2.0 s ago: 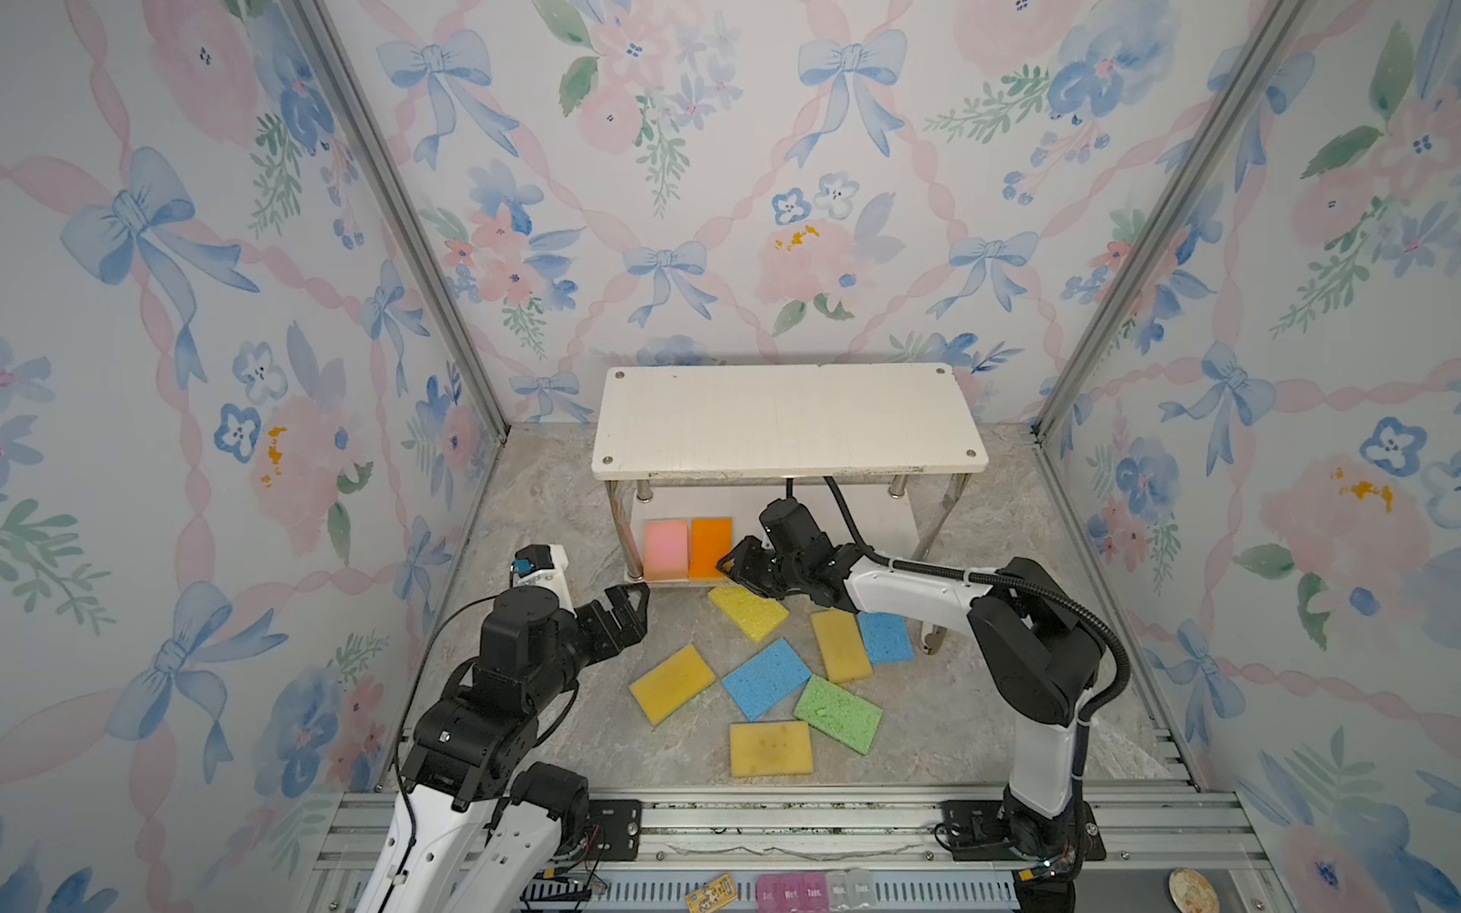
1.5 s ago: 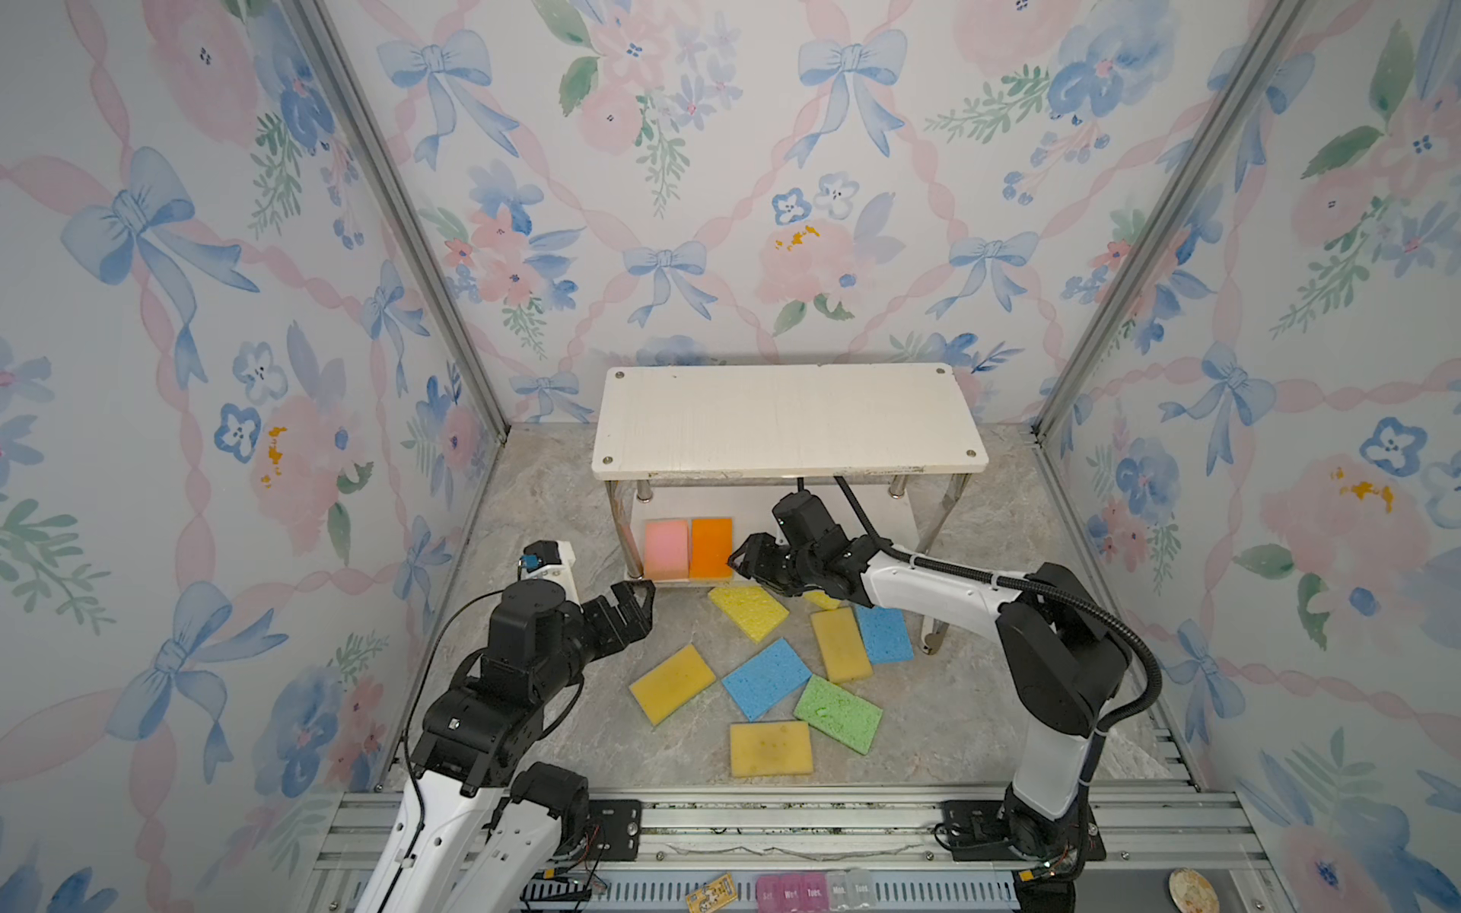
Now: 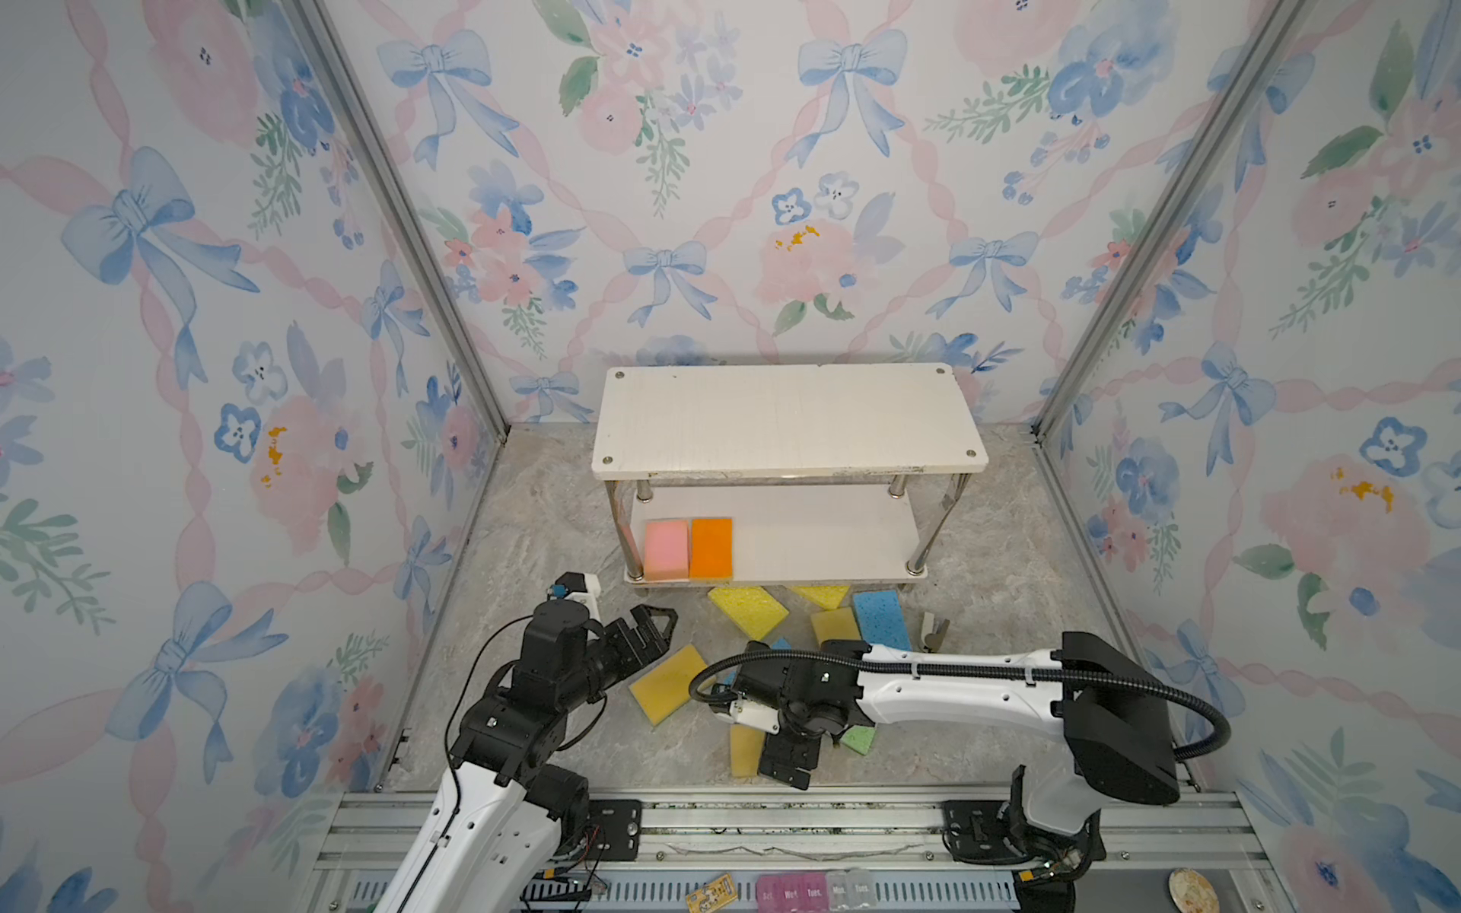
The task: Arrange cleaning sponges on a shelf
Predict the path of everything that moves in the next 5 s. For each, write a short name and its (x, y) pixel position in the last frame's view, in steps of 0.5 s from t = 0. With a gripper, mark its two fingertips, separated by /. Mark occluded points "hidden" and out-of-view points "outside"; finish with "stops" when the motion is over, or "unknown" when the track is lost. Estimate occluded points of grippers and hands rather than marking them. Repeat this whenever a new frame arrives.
yellow sponge: (769, 749) (769, 749) (766, 746) (763, 742) (766, 723) (774, 674) (781, 626) (775, 608) (764, 597) (758, 591) (768, 603)
robot's left gripper: (632, 642)/(675, 615) (630, 638)/(674, 610) (630, 638)/(674, 610) (630, 637)/(673, 609) (630, 637)/(673, 610) (647, 635)/(685, 605) (715, 632)/(744, 605) (753, 613)/(767, 603) (765, 600)/(767, 598) (735, 586)/(736, 585) (747, 596)/(747, 595)
robot's right gripper: (772, 775)/(785, 710) (783, 773)/(798, 710) (778, 765)/(796, 703) (774, 767)/(791, 705) (775, 748)/(790, 702) (786, 694)/(813, 656) (783, 649)/(821, 627) (780, 639)/(820, 621) (783, 635)/(827, 616) (814, 627)/(842, 627) (810, 624)/(826, 627)

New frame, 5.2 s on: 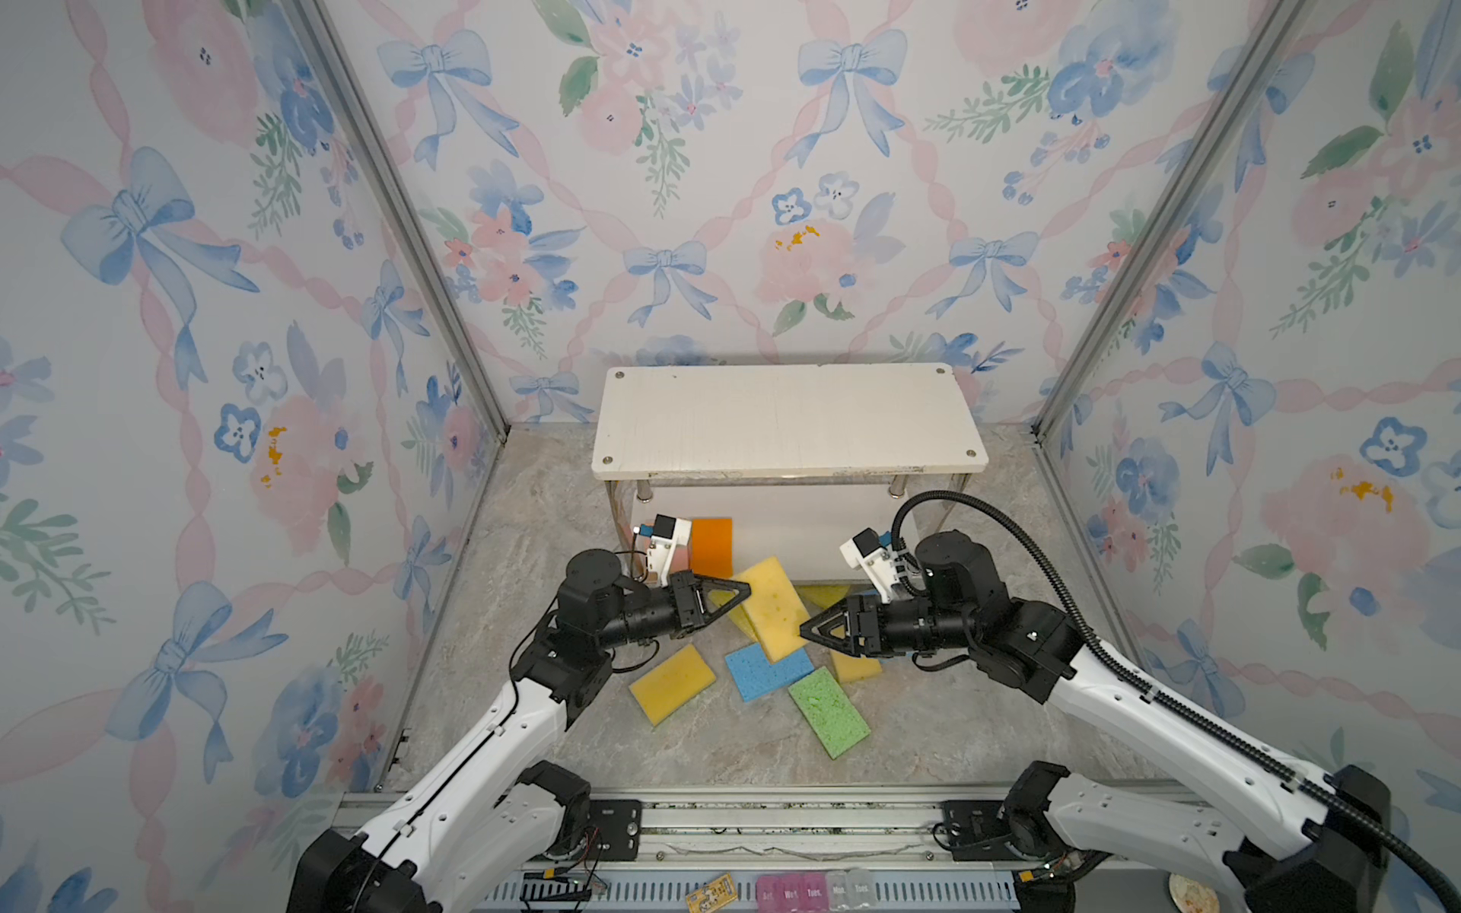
yellow sponge: (772, 607) (772, 610) (772, 612) (772, 611) (772, 605) (769, 573) (766, 555) (760, 545) stops
robot's left gripper: (747, 592)/(748, 591) (747, 594)/(747, 593) (747, 595)/(748, 594) (747, 595)/(748, 594) (731, 595)/(748, 586) (626, 560)/(670, 541) (604, 555)/(657, 544) stops
robot's right gripper: (801, 632)/(818, 634) (797, 634)/(812, 634) (802, 634)/(812, 633) (800, 635)/(805, 635) (802, 629)/(803, 629) (790, 594)/(791, 595) (777, 578)/(778, 578) (777, 569)/(778, 569) (770, 561)/(771, 561) (767, 559)/(776, 562) (761, 560)/(792, 569)

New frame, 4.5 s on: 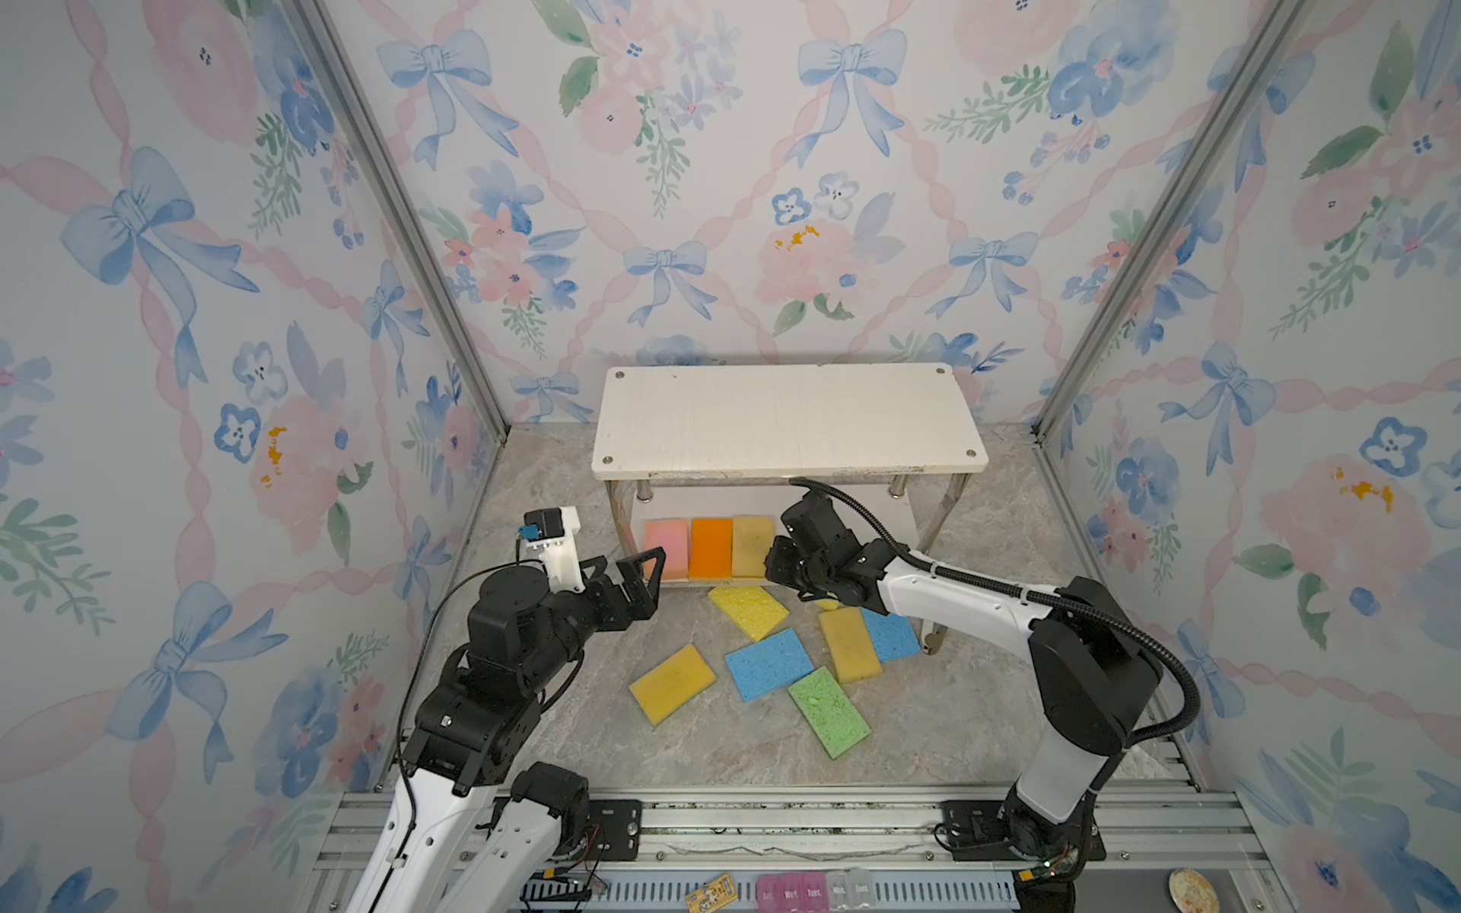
green sponge: (829, 714) (829, 714) (829, 714) (829, 714) (829, 714) (829, 714) (826, 716) (828, 705) (838, 674) (840, 636) (835, 617)
robot's left gripper: (607, 560)/(663, 552) (608, 560)/(664, 552) (630, 594)/(680, 582) (650, 604)/(699, 586) (692, 633)/(740, 616) (680, 622)/(725, 600) (682, 623)/(726, 600) (687, 628)/(731, 608) (708, 631)/(752, 611) (771, 615)/(807, 592) (797, 604)/(821, 588)
robot's right gripper: (767, 559)/(776, 562) (761, 560)/(793, 569) (772, 586)/(829, 578) (816, 623)/(869, 615) (827, 715)/(879, 695) (801, 736)/(851, 706) (804, 736)/(850, 711) (804, 738)/(850, 714) (818, 725)/(851, 703) (833, 656)/(865, 641) (818, 646)/(849, 630)

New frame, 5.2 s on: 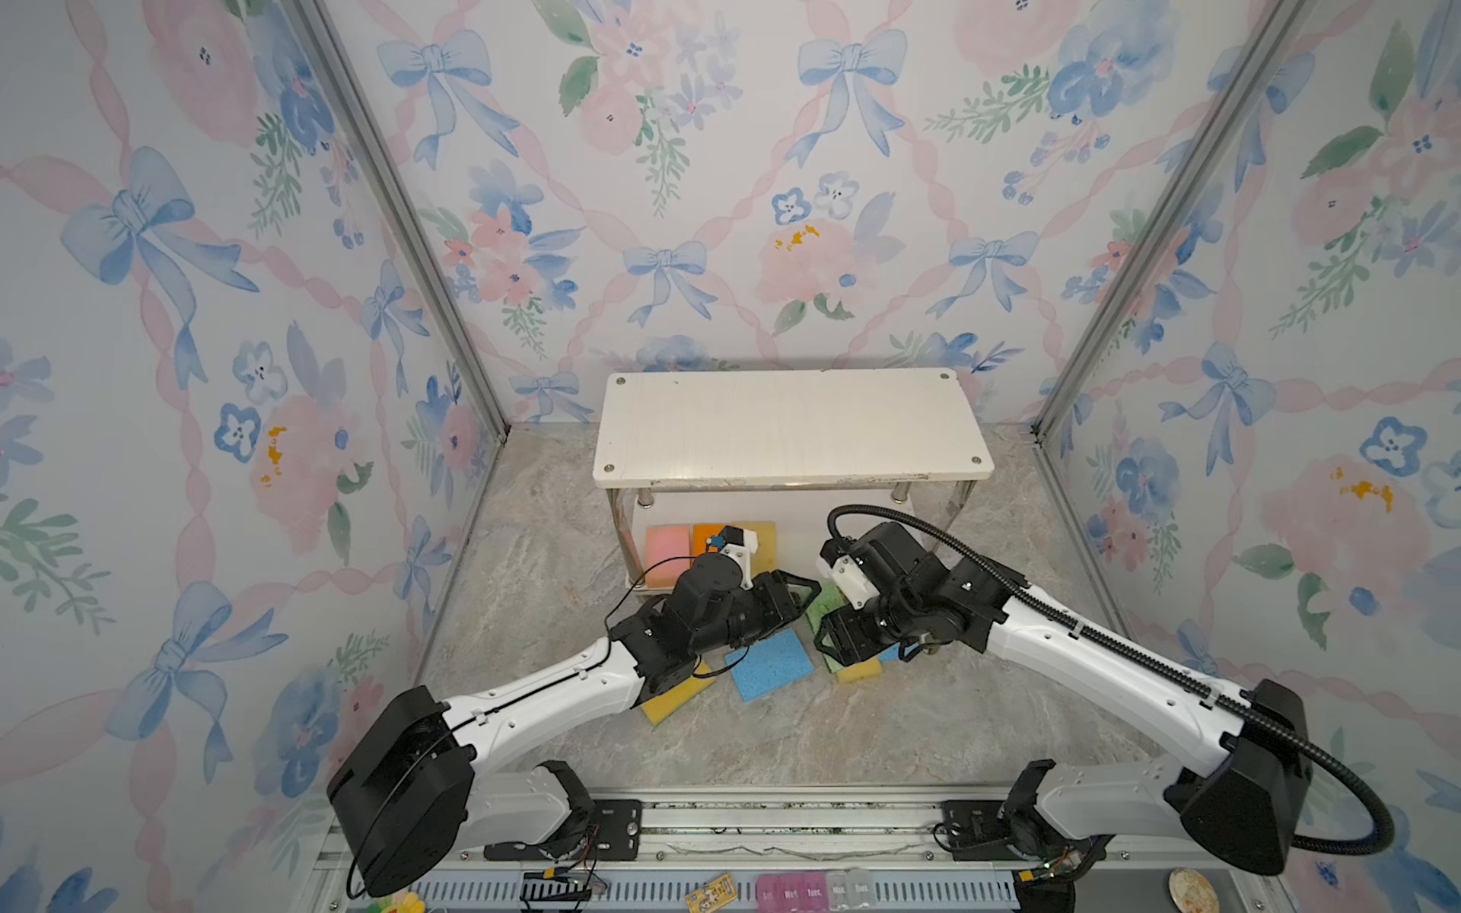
green sponge: (833, 616) (818, 621) (806, 624) (810, 619) (813, 614) (815, 610) (814, 611) (813, 612) (816, 595) (823, 569) (818, 555)
robot's left gripper: (803, 600)/(820, 588) (811, 599)/(813, 598) (771, 593)/(772, 591) (777, 582)/(778, 581) (780, 583)/(781, 582) (783, 583)/(785, 582) (783, 584)/(784, 583) (783, 585)/(784, 584) (754, 601)/(766, 582) (694, 608)/(720, 578) (673, 611)/(700, 582)
robot's right gripper: (817, 644)/(848, 628) (820, 645)/(855, 627) (850, 640)/(890, 635) (855, 636)/(875, 645) (843, 630)/(859, 637) (839, 631)/(852, 636) (837, 636)/(848, 639) (842, 638)/(848, 639) (840, 636)/(843, 637) (847, 596)/(851, 598) (838, 578)/(843, 580)

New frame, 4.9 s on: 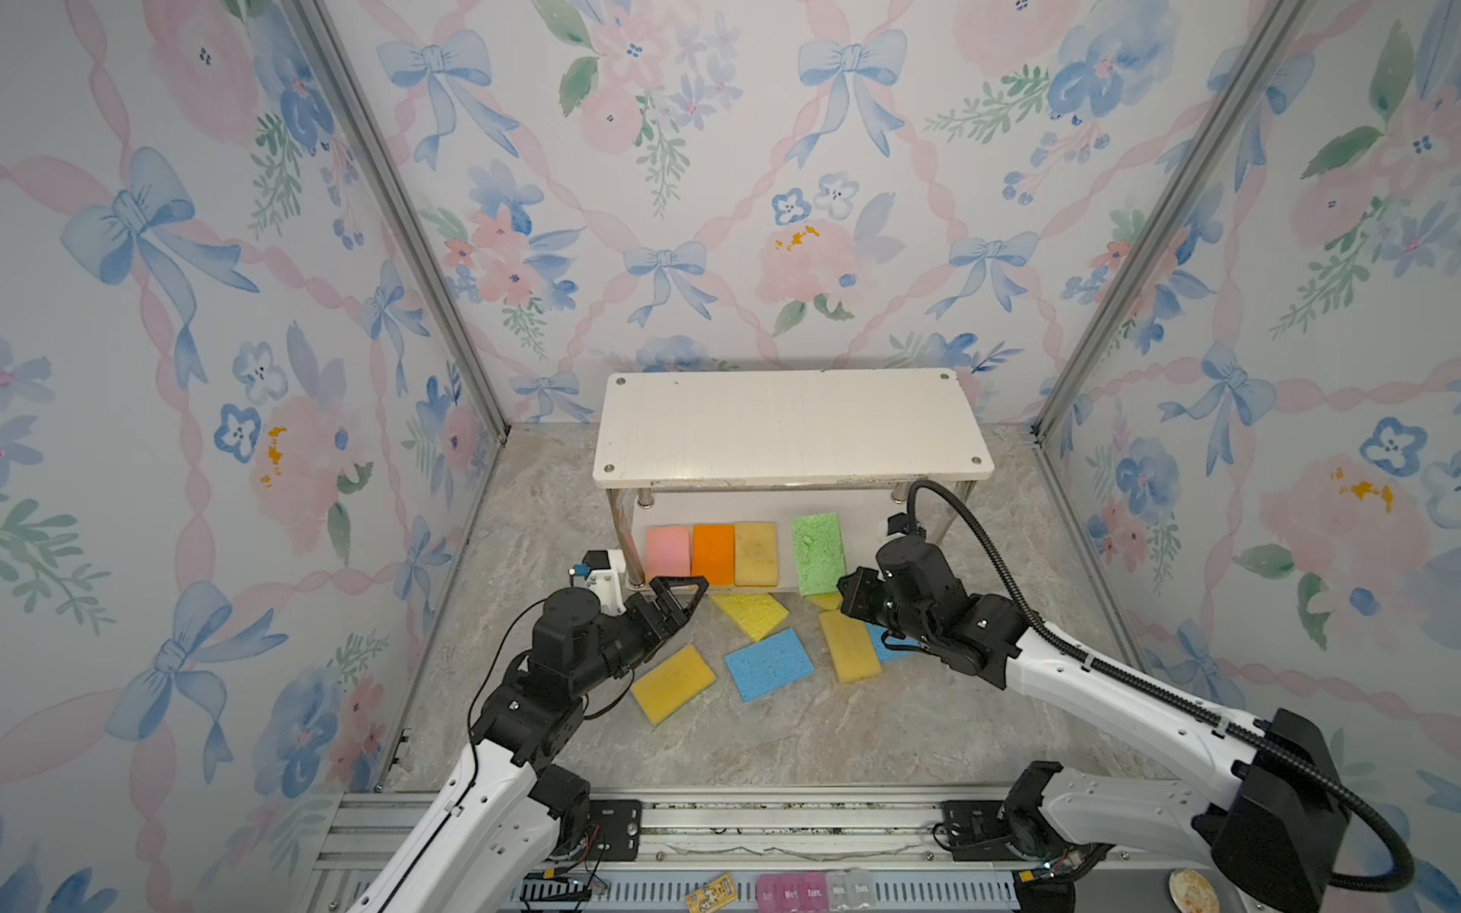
robot's left gripper: (677, 612)/(705, 582) (668, 614)/(694, 586) (666, 616)/(692, 588) (664, 615)/(689, 587) (663, 616)/(688, 587) (662, 618)/(688, 589) (660, 619)/(685, 589) (659, 619)/(684, 589) (660, 619)/(684, 590) (659, 619)/(686, 591) (677, 644)/(711, 620)
robot's right gripper: (840, 582)/(844, 583) (829, 577)/(834, 579) (821, 572)/(828, 575) (805, 568)/(830, 580) (800, 566)/(836, 585) (794, 568)/(830, 590) (787, 563)/(823, 586) (785, 563)/(822, 586) (787, 561)/(824, 583) (822, 569)/(864, 585) (865, 651)/(916, 656)

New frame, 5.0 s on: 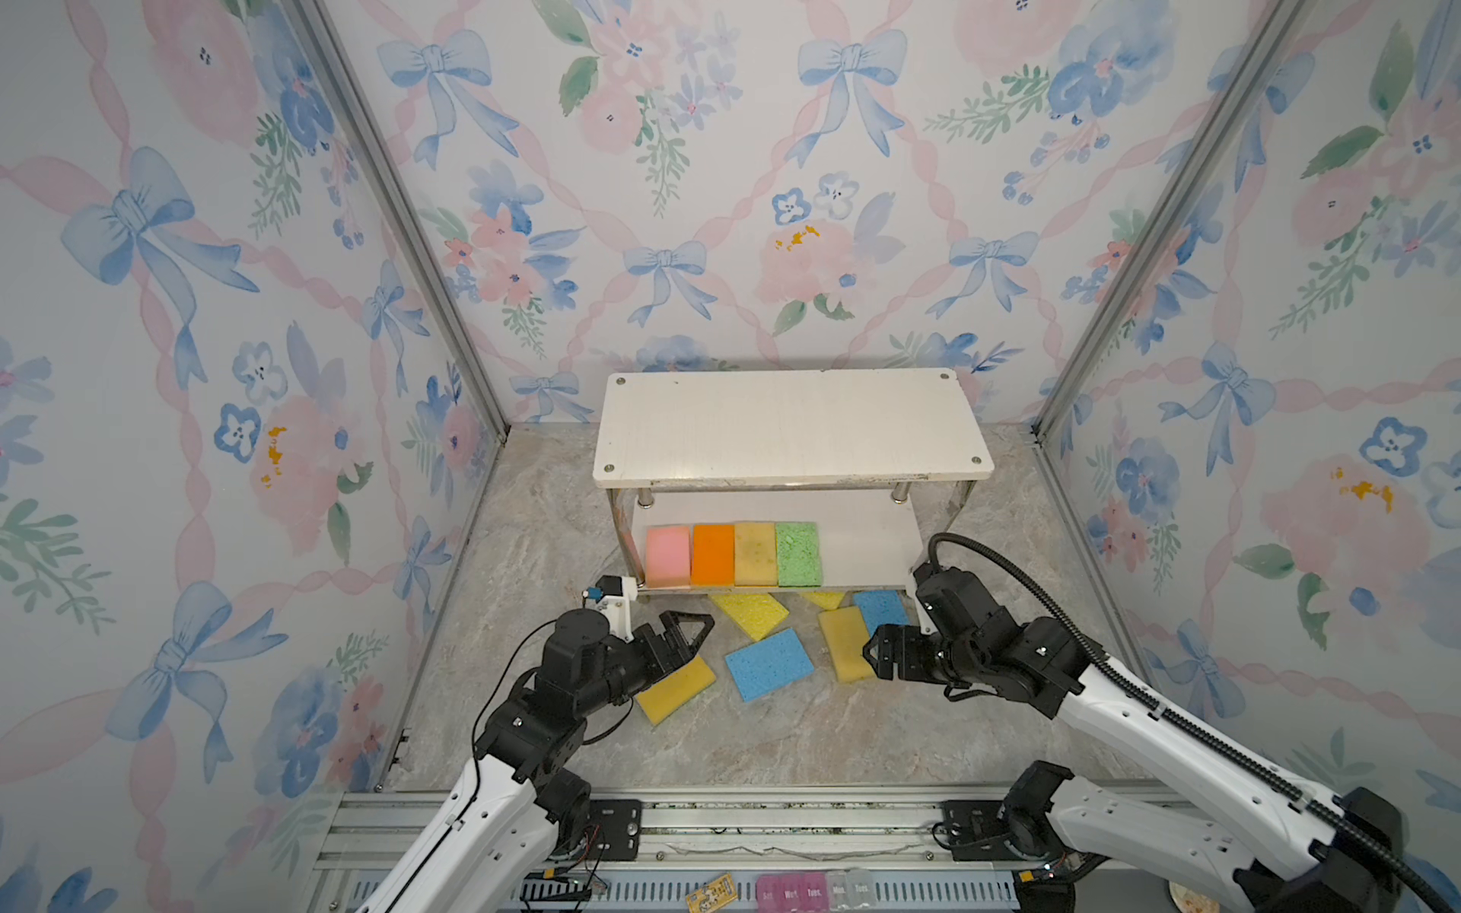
yellow sponge: (849, 644) (849, 644) (849, 644) (844, 647) (840, 648) (838, 633) (827, 626) stops
robot's left gripper: (677, 644)/(711, 620) (683, 653)/(718, 629) (679, 648)/(716, 622) (672, 637)/(705, 611) (674, 640)/(706, 612) (734, 648)/(767, 629) (783, 626)/(814, 612) (803, 620)/(808, 618) (805, 616)/(807, 615) stops
robot's right gripper: (865, 651)/(916, 656) (846, 686)/(899, 684) (836, 676)/(888, 673) (826, 675)/(873, 667) (835, 686)/(870, 675) (837, 676)/(870, 664) (821, 668)/(852, 653) (818, 678)/(846, 661) (853, 641)/(891, 641) (863, 651)/(880, 662) (859, 646)/(871, 655)

